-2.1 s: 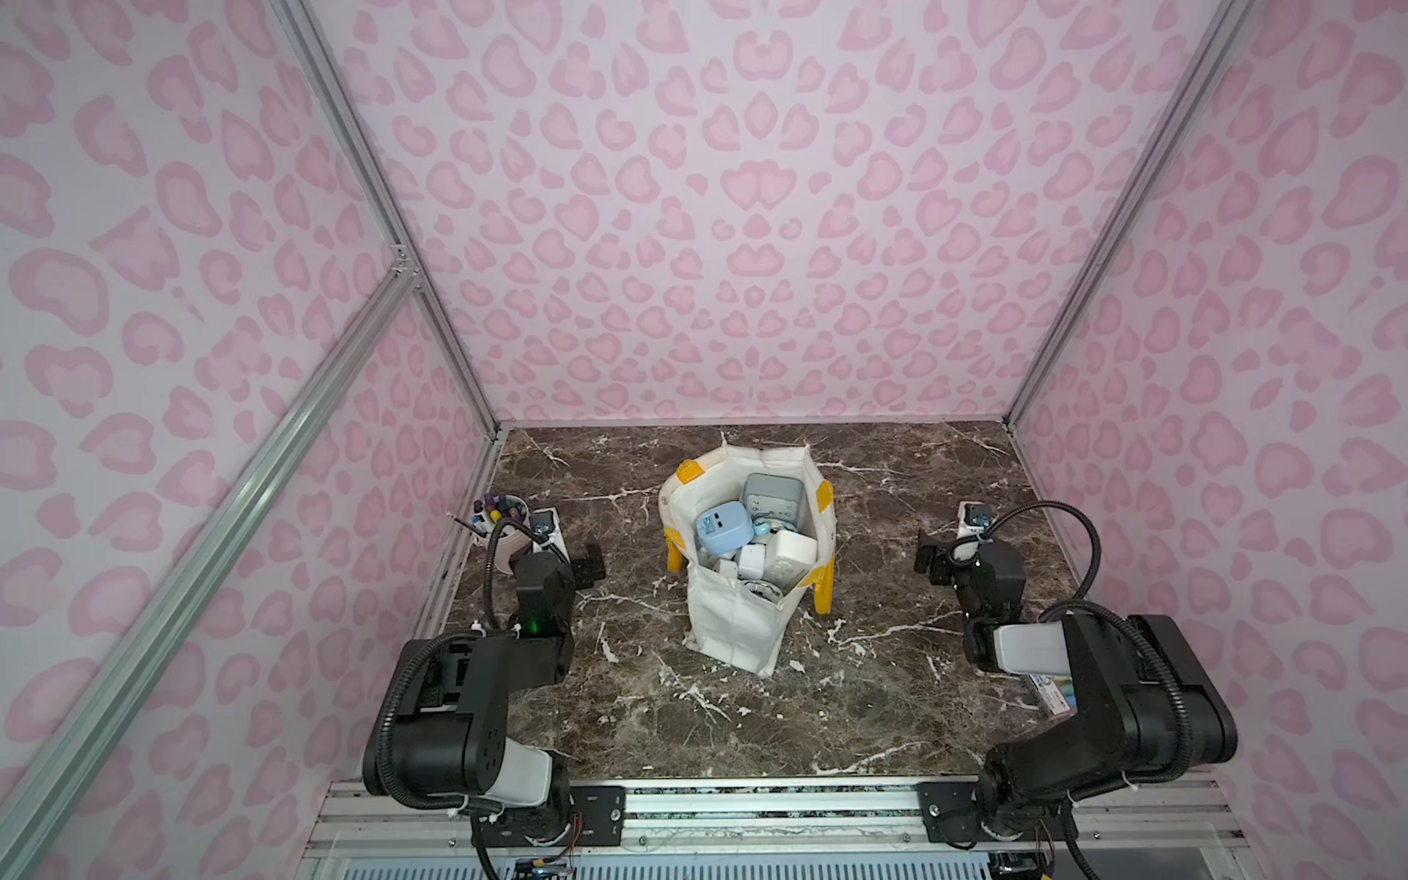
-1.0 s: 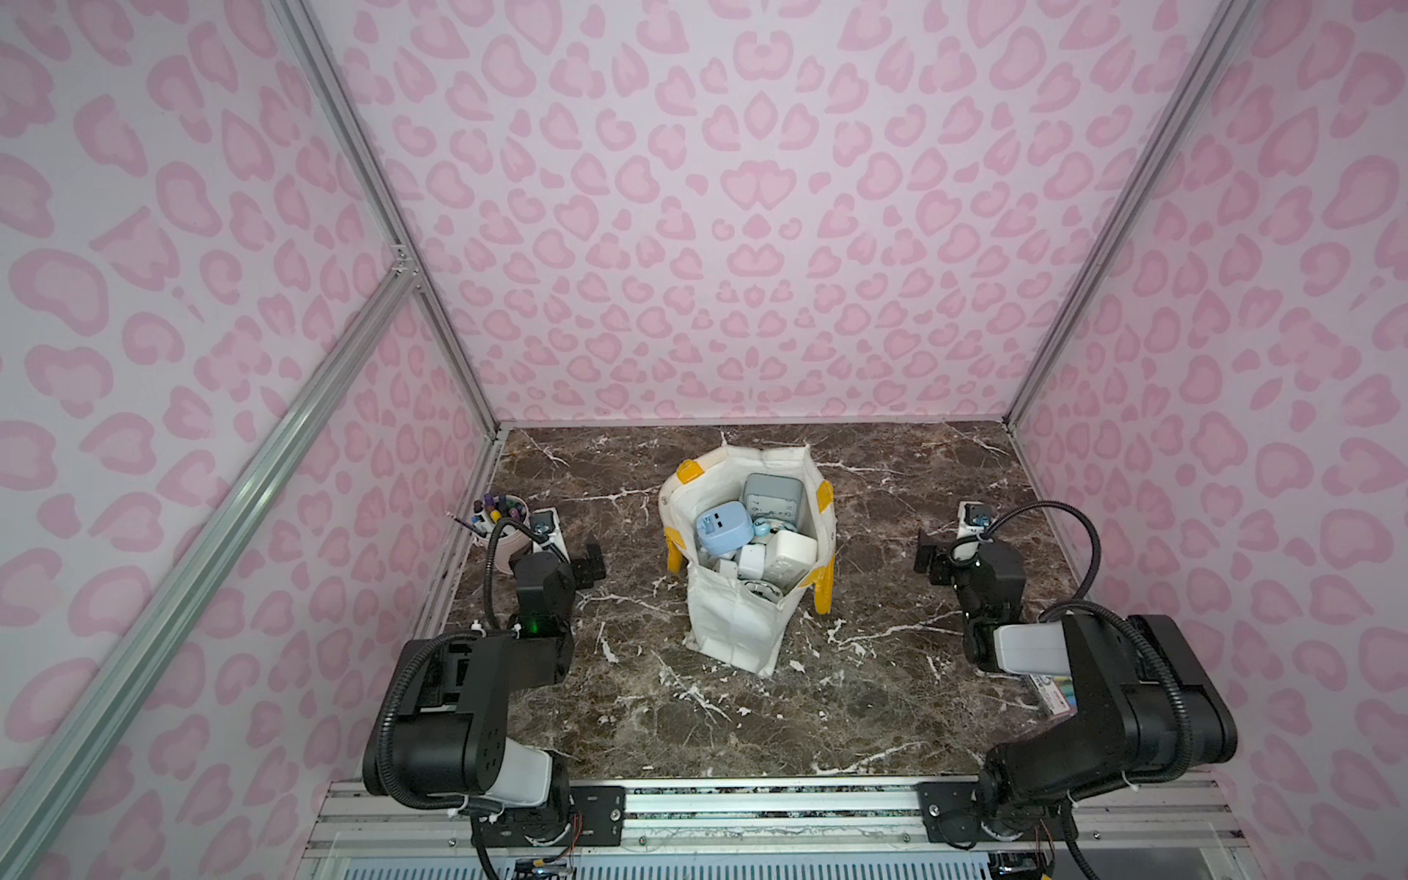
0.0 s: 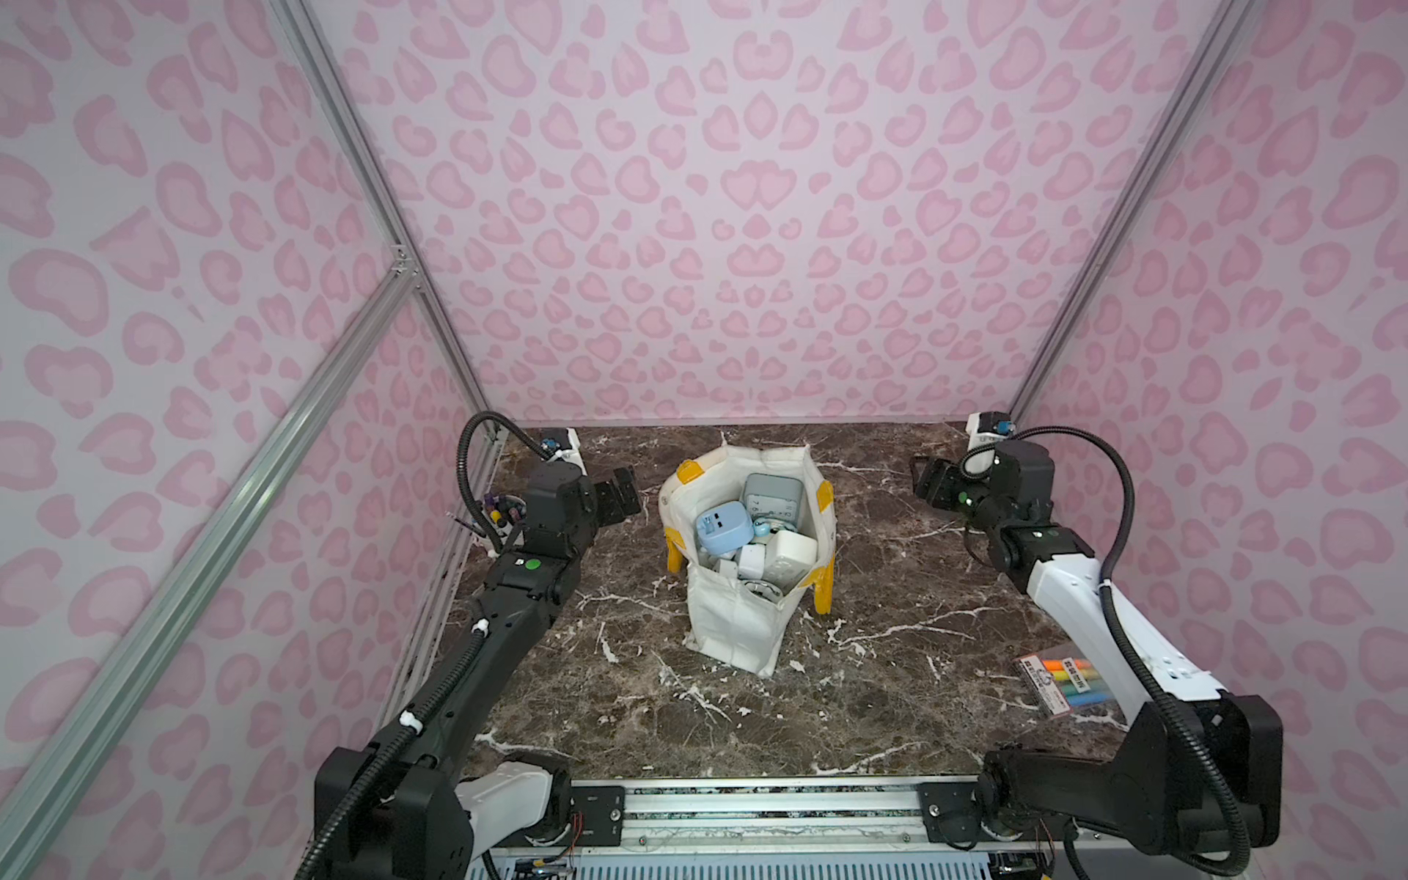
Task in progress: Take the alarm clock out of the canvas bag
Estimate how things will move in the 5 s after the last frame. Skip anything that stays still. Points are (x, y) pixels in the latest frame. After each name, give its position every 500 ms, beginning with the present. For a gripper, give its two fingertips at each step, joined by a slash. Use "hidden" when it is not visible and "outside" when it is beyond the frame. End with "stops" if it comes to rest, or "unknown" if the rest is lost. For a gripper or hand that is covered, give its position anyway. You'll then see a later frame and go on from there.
white canvas bag with yellow handles: (748, 557) (748, 557) (748, 557) (748, 557) (748, 557) (754, 551) (755, 531) stops
light blue rounded alarm clock: (724, 530) (724, 530) (724, 530) (724, 530) (724, 530) (728, 524) (748, 499) (762, 485) stops
robot's left gripper: (575, 483)/(631, 469) (620, 503)/(676, 495) (642, 509)/(696, 505) (628, 508)/(684, 500) (652, 531)/(692, 522) (689, 503)/(693, 502) (702, 455)/(706, 455) (729, 428)/(732, 428) (731, 434)/(735, 434) (734, 445)/(738, 445) (736, 447)/(739, 446)
robot's right gripper: (912, 461)/(951, 469) (828, 460)/(865, 458) (801, 474)/(838, 467) (782, 487)/(819, 471) (767, 487)/(804, 470) (757, 497)/(793, 481) (758, 511)/(794, 502) (765, 519)/(802, 515) (768, 548)/(802, 538) (768, 575)/(803, 556) (765, 575)/(796, 555)

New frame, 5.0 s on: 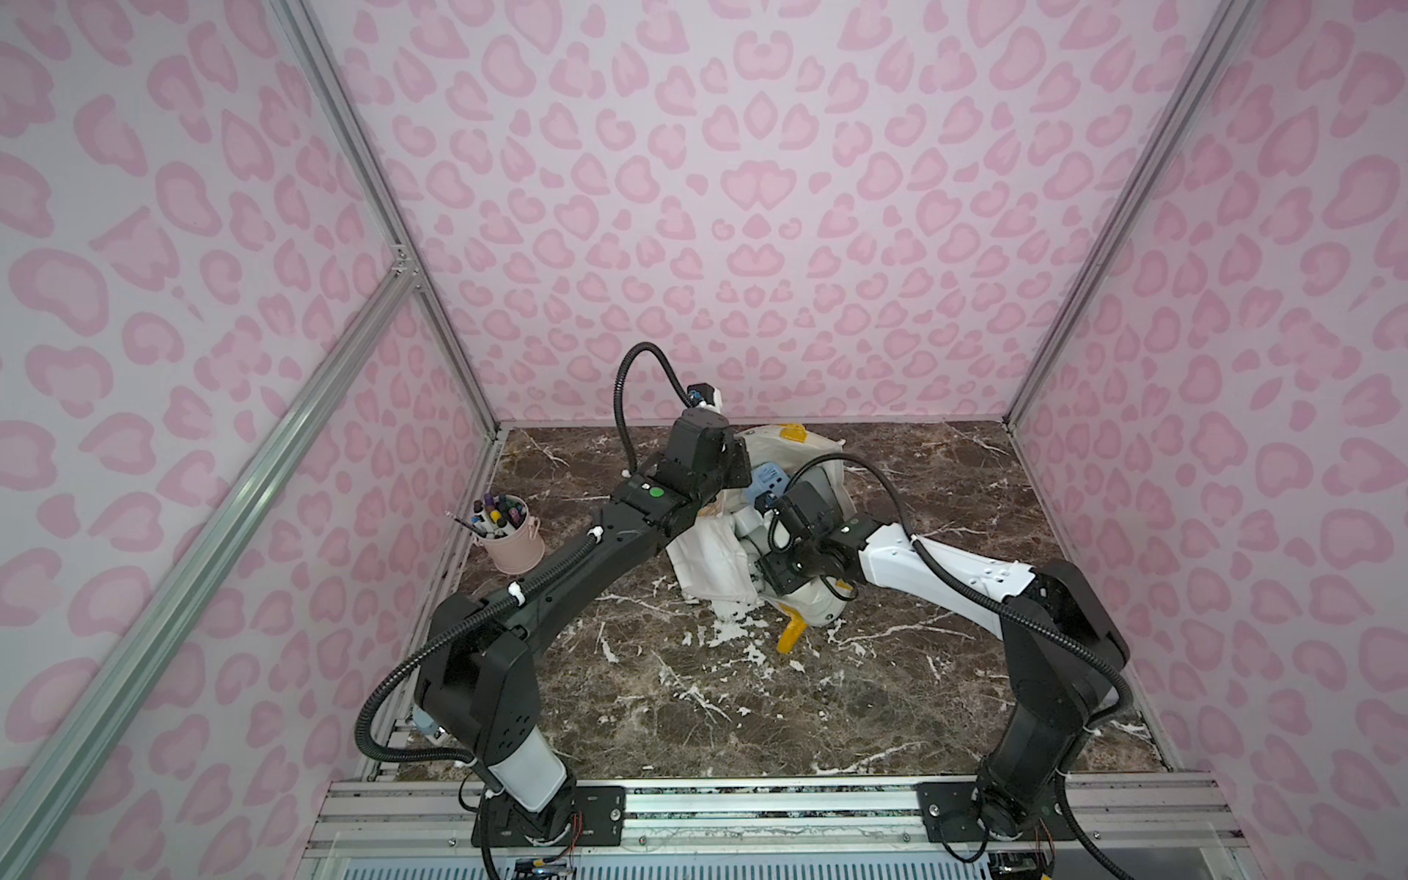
white box-shaped alarm clock: hidden hidden hidden hidden (765, 548) (779, 549) (802, 552) (825, 555) (847, 551) (869, 543) (904, 536)
robot's right gripper: (765, 575)/(796, 555) (772, 581)/(795, 564) (775, 581)/(791, 570) (771, 576)/(790, 563) (774, 572)/(793, 561) (790, 584)/(809, 571) (804, 591)/(822, 578) (828, 599)/(848, 586) (853, 588)/(874, 577) (873, 581)/(896, 570) (902, 569)/(927, 562)

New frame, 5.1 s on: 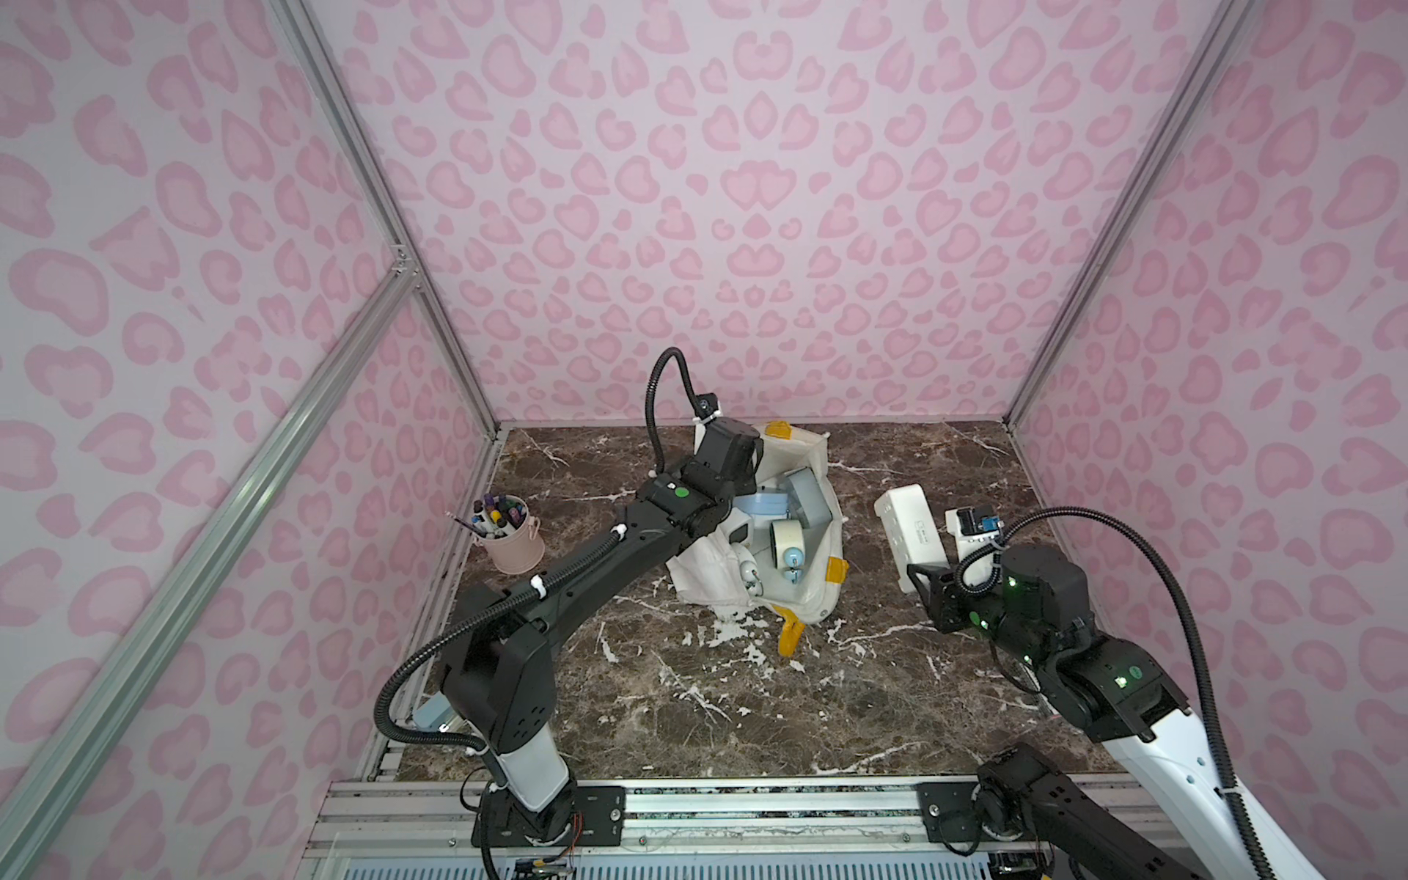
white box-shaped alarm clock: (911, 535) (939, 541) (949, 553) (944, 557) (936, 555) stops
robot's right gripper: (911, 567)/(936, 561) (933, 568)/(959, 568) (942, 574)/(967, 579) (936, 574)/(960, 580) (925, 564)/(947, 569) (923, 563)/(945, 568) (922, 566)/(950, 572) (923, 555)/(959, 563) (869, 530)/(904, 531) (780, 548)/(810, 533) (759, 566)/(782, 554)

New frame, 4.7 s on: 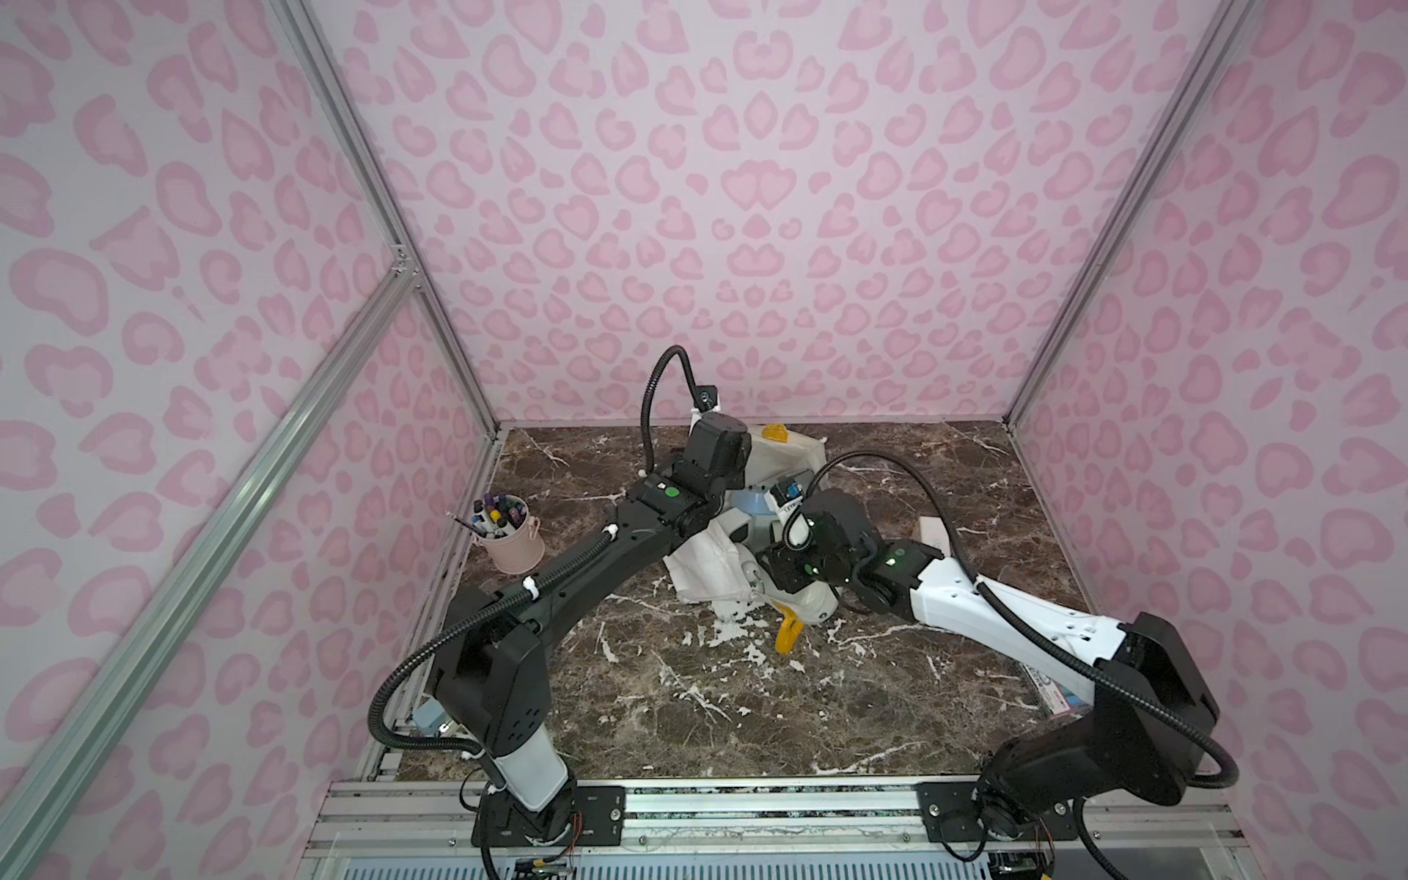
robot's left gripper: (712, 443)/(715, 443) (712, 434)/(716, 434) (719, 424)/(723, 424) (715, 445)/(719, 445) (720, 450)/(724, 450) (721, 453)/(725, 453) (723, 455)/(726, 455) (723, 455)/(727, 455) (737, 459)/(741, 459) (752, 469)/(755, 469) (754, 474)/(758, 475)
robot's right gripper: (758, 557)/(784, 543) (759, 565)/(780, 554) (752, 524)/(772, 514) (757, 540)/(779, 530) (764, 575)/(783, 566) (767, 571)/(782, 566) (782, 565)/(794, 561) (775, 547)/(803, 536) (762, 526)/(788, 506) (754, 521)/(776, 497) (748, 512)/(764, 487)

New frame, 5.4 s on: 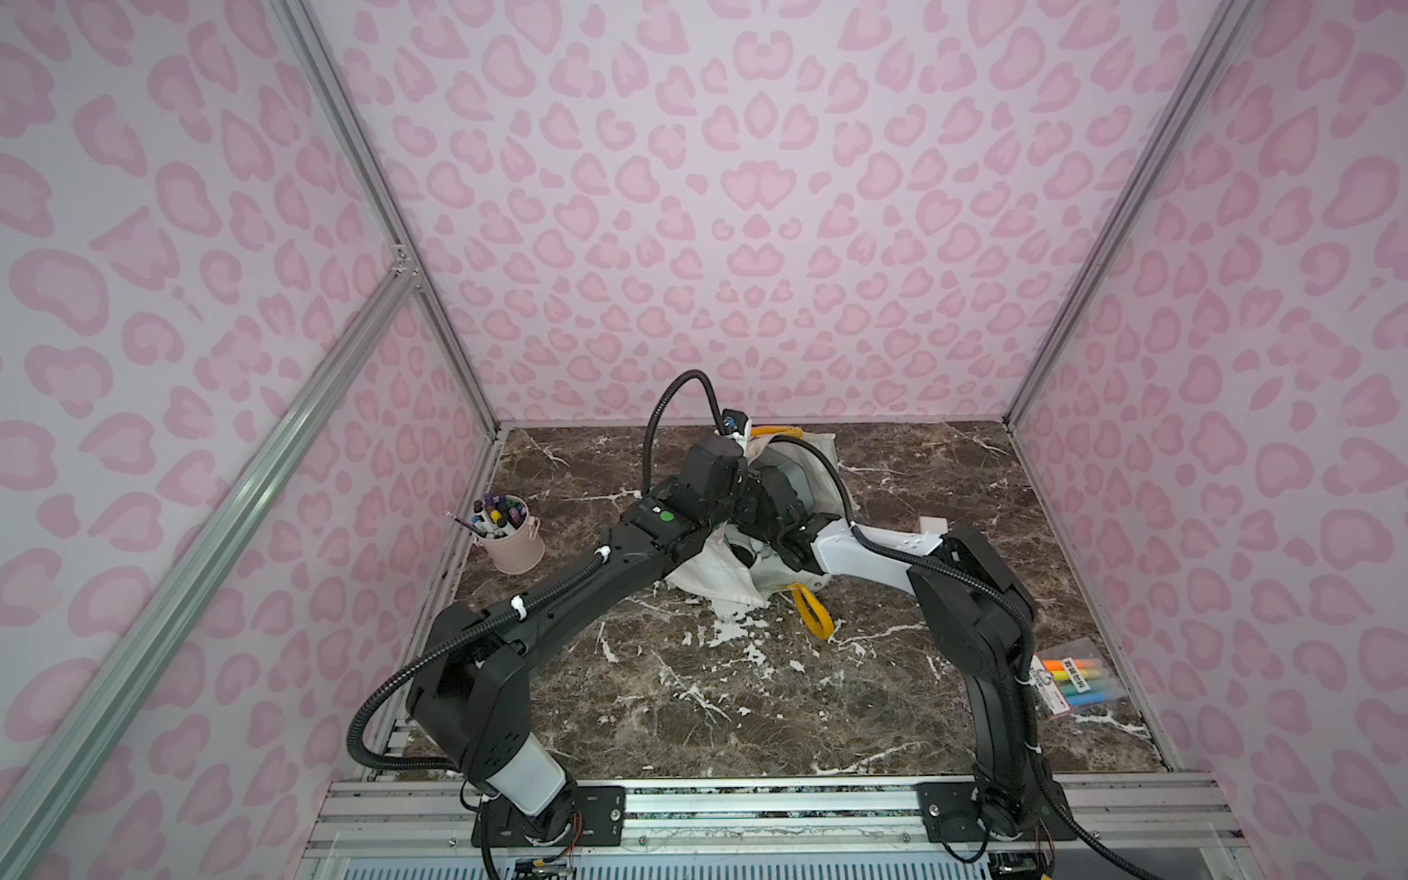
robot's right gripper: (746, 503)/(754, 486) (747, 504)/(749, 500) (759, 517)/(761, 513) (775, 522)/(777, 519) (790, 504)/(792, 502) (774, 510)/(794, 487) (757, 495)/(791, 482) (753, 474)/(774, 494) (746, 471)/(759, 499) (744, 474)/(753, 502) (737, 476)/(744, 496)

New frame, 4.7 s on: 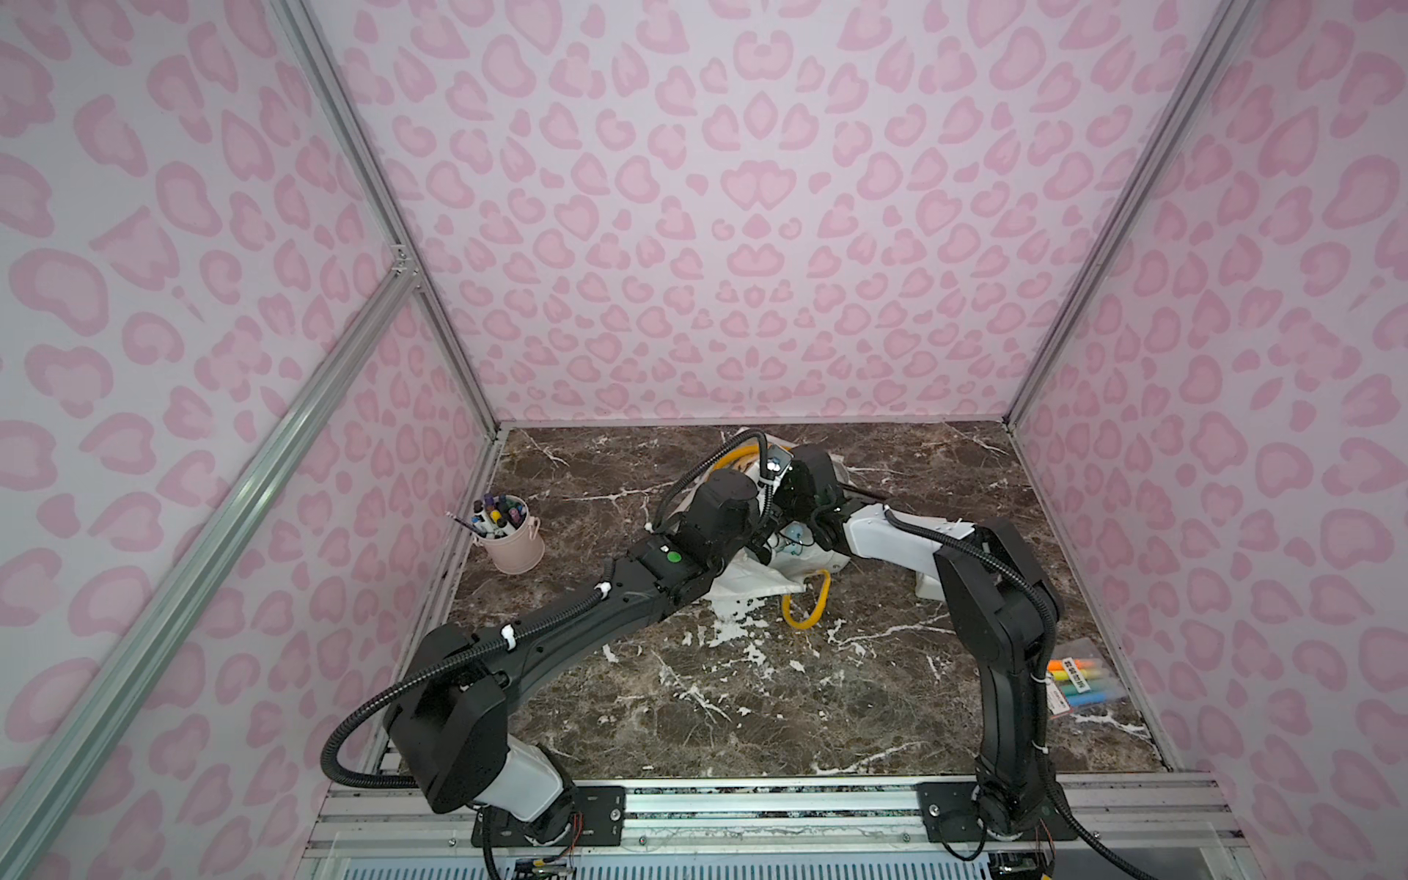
light blue rounded alarm clock: hidden hidden hidden hidden (783, 507) (813, 520) (868, 532) (890, 562) (887, 571) stops
robot's left gripper: (764, 483)/(767, 486) (767, 487)/(770, 489) (765, 483)/(768, 485) (759, 468)/(762, 470) (748, 455)/(751, 457) (736, 454)/(739, 456) (724, 454)/(727, 456) (718, 456)/(722, 458) (699, 460)/(702, 462) stops
robot's right gripper: (743, 474)/(751, 500) (738, 479)/(743, 494) (742, 481)/(749, 496) (755, 481)/(763, 496) (780, 501)/(789, 515) (816, 511)/(826, 524) (879, 530)/(888, 543) (896, 560)/(906, 573) (889, 566)/(900, 579) (893, 567)/(914, 589) (887, 555)/(910, 576)

